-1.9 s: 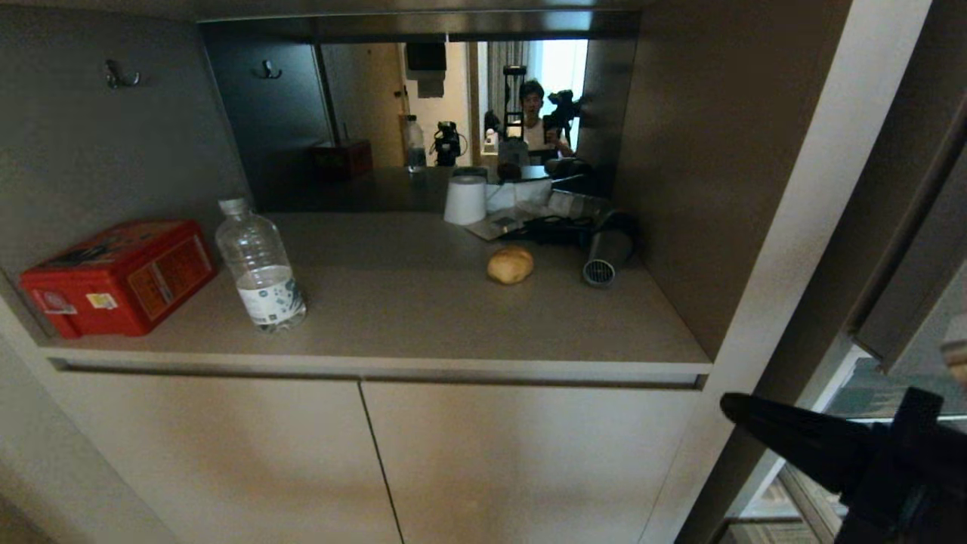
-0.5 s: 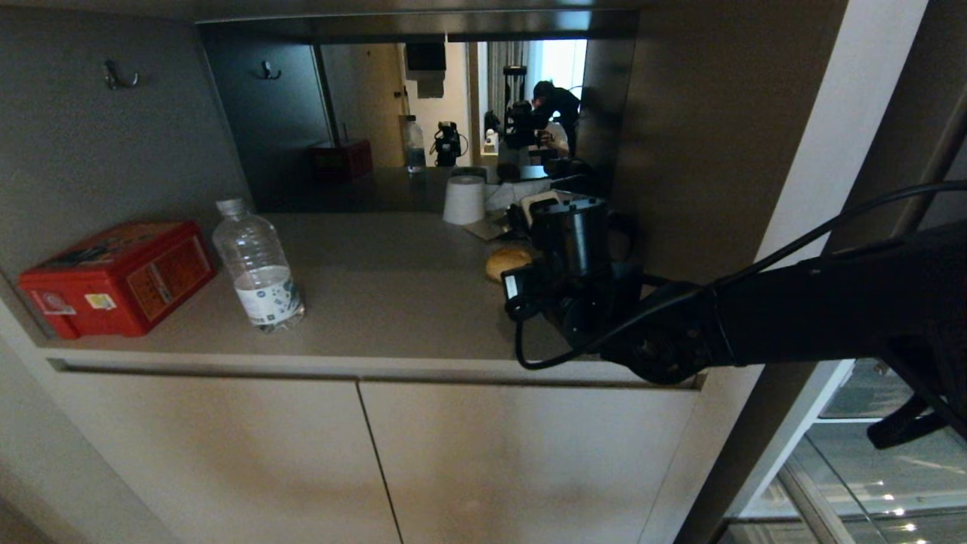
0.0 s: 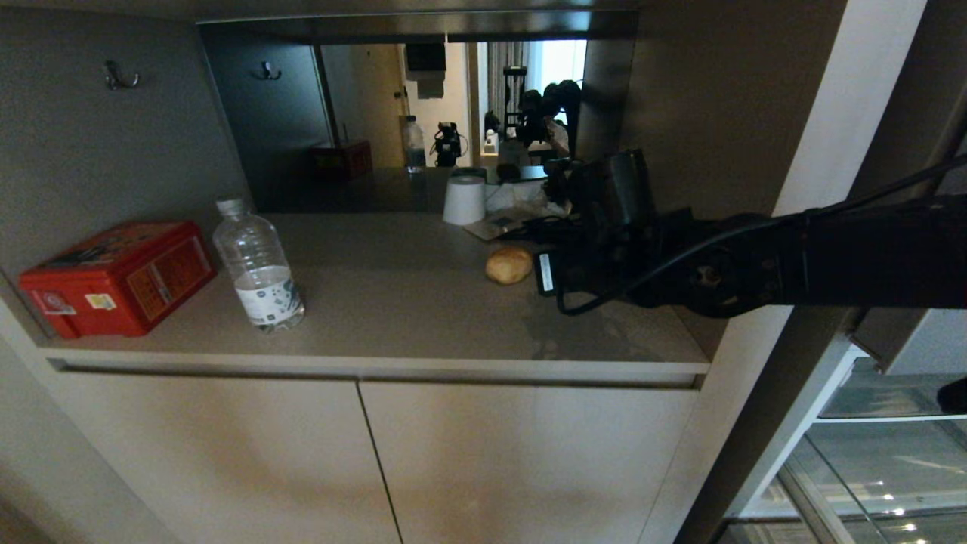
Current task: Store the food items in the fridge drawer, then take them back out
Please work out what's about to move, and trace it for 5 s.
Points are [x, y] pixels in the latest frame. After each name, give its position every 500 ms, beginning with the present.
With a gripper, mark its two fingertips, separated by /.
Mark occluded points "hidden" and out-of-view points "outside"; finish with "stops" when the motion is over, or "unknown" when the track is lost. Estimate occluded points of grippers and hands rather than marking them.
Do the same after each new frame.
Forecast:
robot's right gripper: [554, 258]/[555, 258] [538, 239]/[559, 237] [494, 242]/[541, 238] [482, 242]/[537, 240] [482, 258]/[537, 256] [486, 261]/[542, 258] [502, 261]/[534, 259] [520, 253]/[521, 253] [523, 239]/[524, 239] [524, 269]/[526, 269] [562, 301]/[564, 301]

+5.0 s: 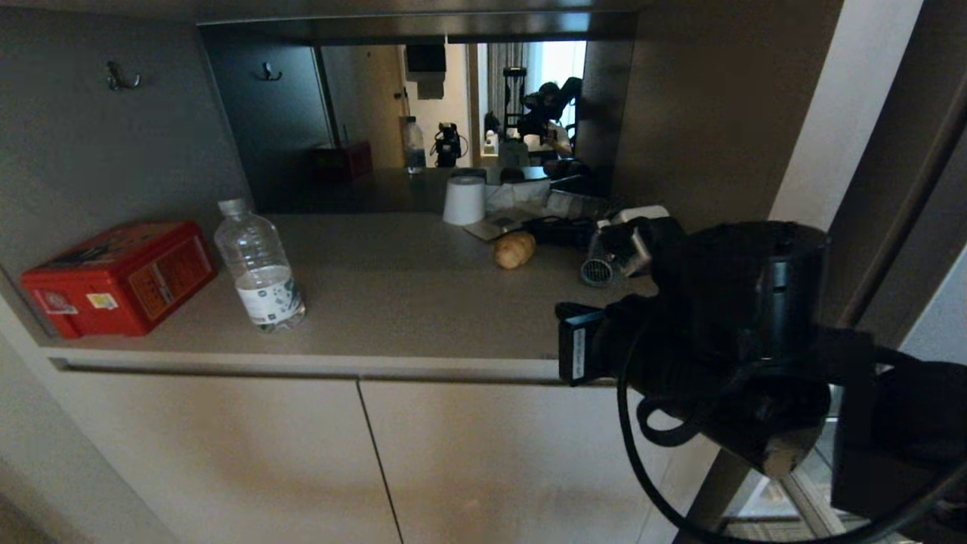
brown potato: [515, 249] [516, 226] [519, 197] [521, 184] [521, 183] [521, 183] [520, 183] [519, 183] [521, 182] stops
clear plastic fridge drawer: [884, 506] [896, 505] [908, 494] stops
robot's right gripper: [562, 301]/[564, 301] [555, 264]/[556, 264] [536, 228]/[538, 227] [521, 196]/[556, 195] [503, 174]/[565, 173] [493, 153]/[562, 156] [486, 171]/[556, 170] [487, 179]/[556, 174] [486, 178]/[555, 170] [496, 181]/[564, 173] [500, 177]/[569, 170]

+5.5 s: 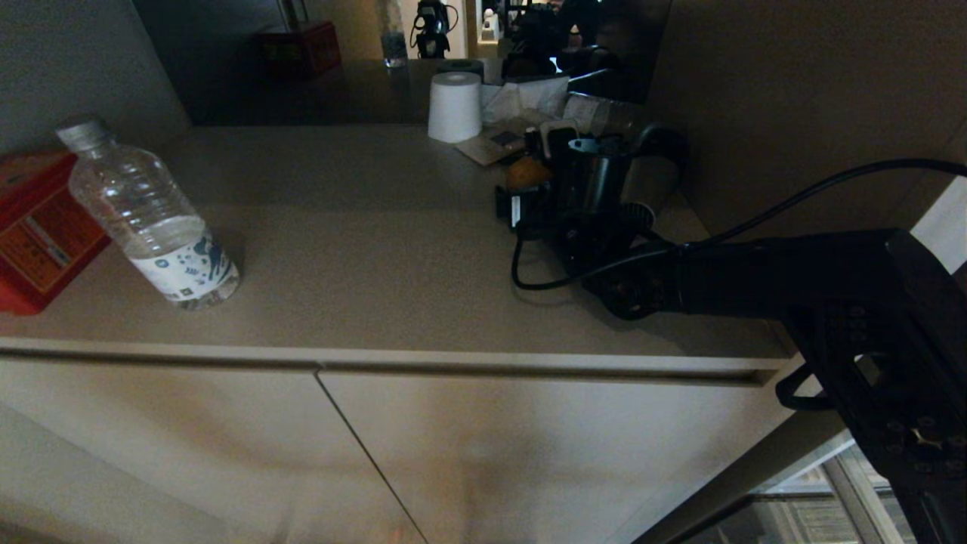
brown potato: [529, 177] [532, 171] [537, 159] [537, 153] [554, 174] [631, 205] [698, 249] [734, 300] [791, 345] [862, 388] [875, 419]
clear plastic fridge drawer: [913, 490] [913, 490] [913, 490] [913, 490] [913, 490] [913, 490] [908, 493] [899, 498] [891, 501] [886, 503] [882, 503]
robot's right gripper: [497, 181]/[564, 173] [515, 181]/[553, 177] [521, 173]/[554, 170] [522, 155]/[557, 153] [532, 191]/[571, 184] [606, 233]/[655, 220] [720, 284]/[771, 265] [725, 343]/[771, 319] [768, 397]/[812, 368] [860, 433]/[903, 409] [874, 466]/[914, 434]

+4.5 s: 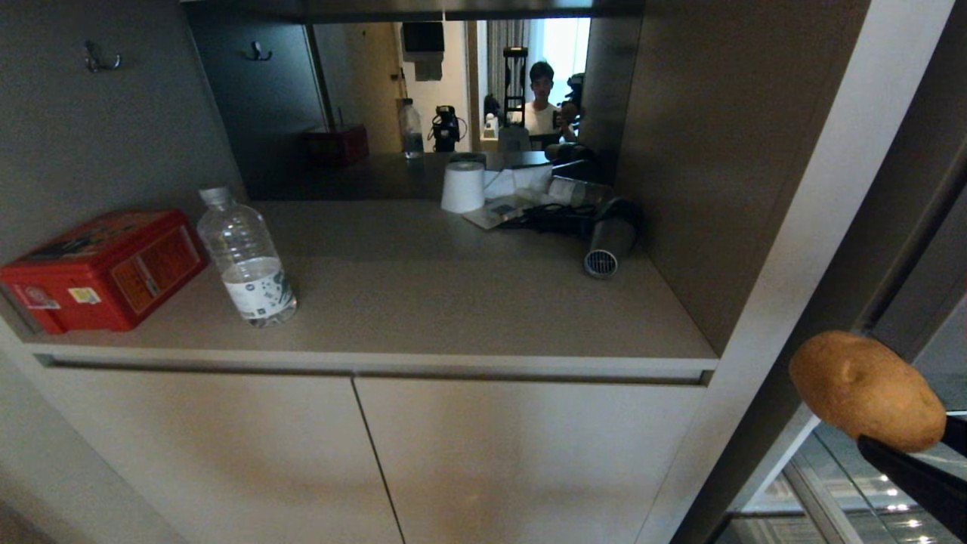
brown potato: [867, 391] [875, 419] [881, 423] [868, 403] [855, 384] [762, 377] [698, 374] [679, 376] [660, 375] [640, 368] [626, 370]
green bell pepper: hidden hidden [852, 473] [769, 440] [686, 406] stops
clear plastic fridge drawer: [885, 503] [878, 501] [808, 468] [729, 437] [650, 405] stops
robot's right gripper: [861, 436]/[904, 411] [874, 467]/[915, 435] [879, 471]/[920, 439] [886, 477]/[929, 448] [844, 418]/[891, 400] [730, 400]/[774, 392] [686, 386]/[724, 384] [673, 388]/[708, 388] [647, 381]/[678, 379] [629, 376]/[658, 374] [617, 369]/[644, 367]

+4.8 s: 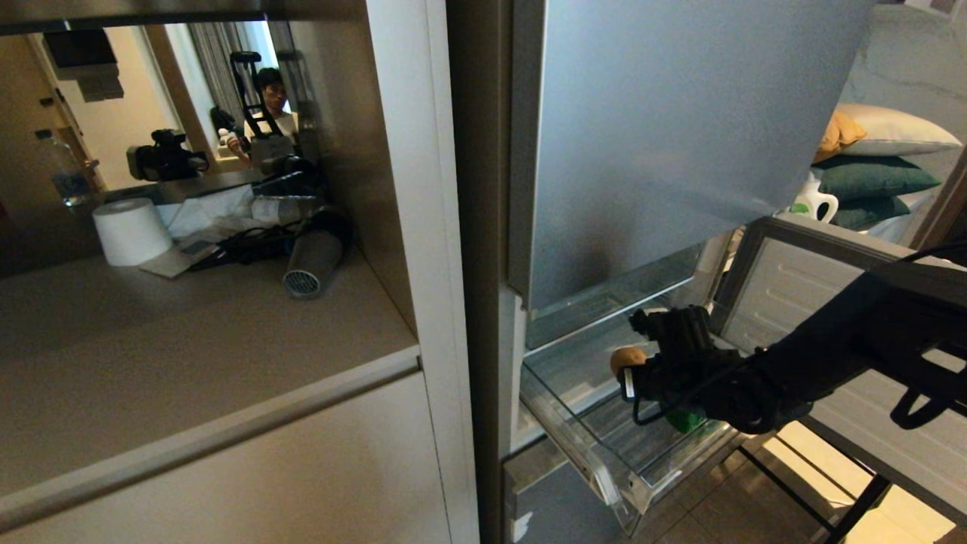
brown potato: [630, 364] [619, 379] [606, 389] [592, 397] [578, 405] [573, 408] [573, 408] [563, 397] [552, 386] [533, 368] hidden
green bell pepper: [686, 406] [686, 406] [686, 406] [686, 406] [686, 406] [686, 406] [686, 406] [672, 395] [657, 383] [633, 365] [610, 348]
clear plastic fridge drawer: [650, 405] [650, 405] [650, 405] [650, 405] [650, 405] [650, 405] [650, 405] [640, 395] [630, 385] [616, 370] [606, 357]
robot's right gripper: [621, 371]/[648, 369] [613, 372]/[640, 369] [604, 371]/[649, 367] [603, 366]/[659, 360] [642, 386]/[674, 381] [728, 451]/[729, 451] [728, 477]/[729, 477] [703, 461]/[704, 461] [670, 427]/[671, 426] [651, 393]/[652, 393] [625, 373]/[626, 372]

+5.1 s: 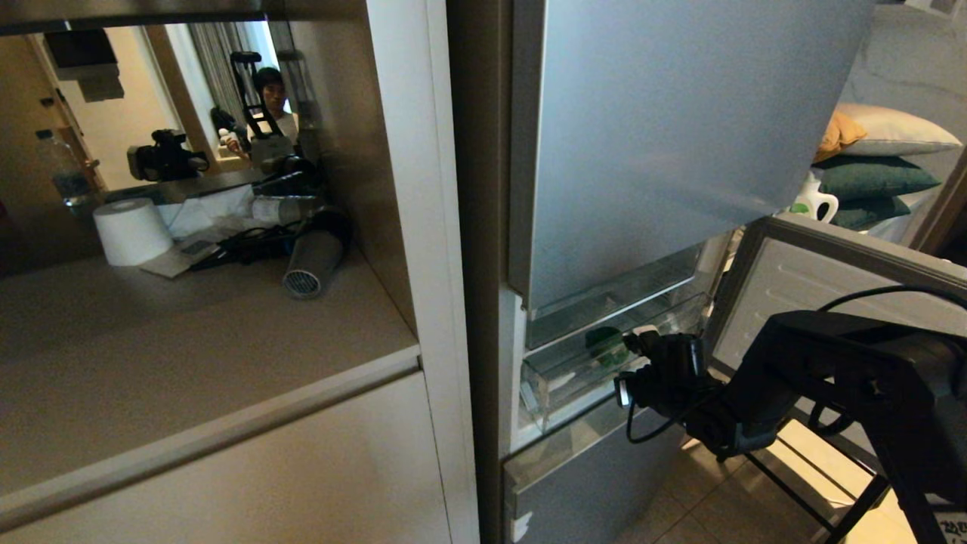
green bell pepper: [607, 346] [601, 342] [601, 342] [601, 342] [601, 342] [601, 342] [601, 342] [601, 342] [596, 343] [560, 343] [517, 343]
clear plastic fridge drawer: [604, 355] [601, 352] [601, 352] [601, 352] [601, 352] [601, 352] [601, 352] [601, 352] [596, 354] [558, 353] [511, 352]
robot's right gripper: [622, 370]/[623, 370] [617, 363]/[618, 363] [651, 383]/[652, 382] [778, 387]/[779, 387] [956, 455]/[958, 454] outside outside stops

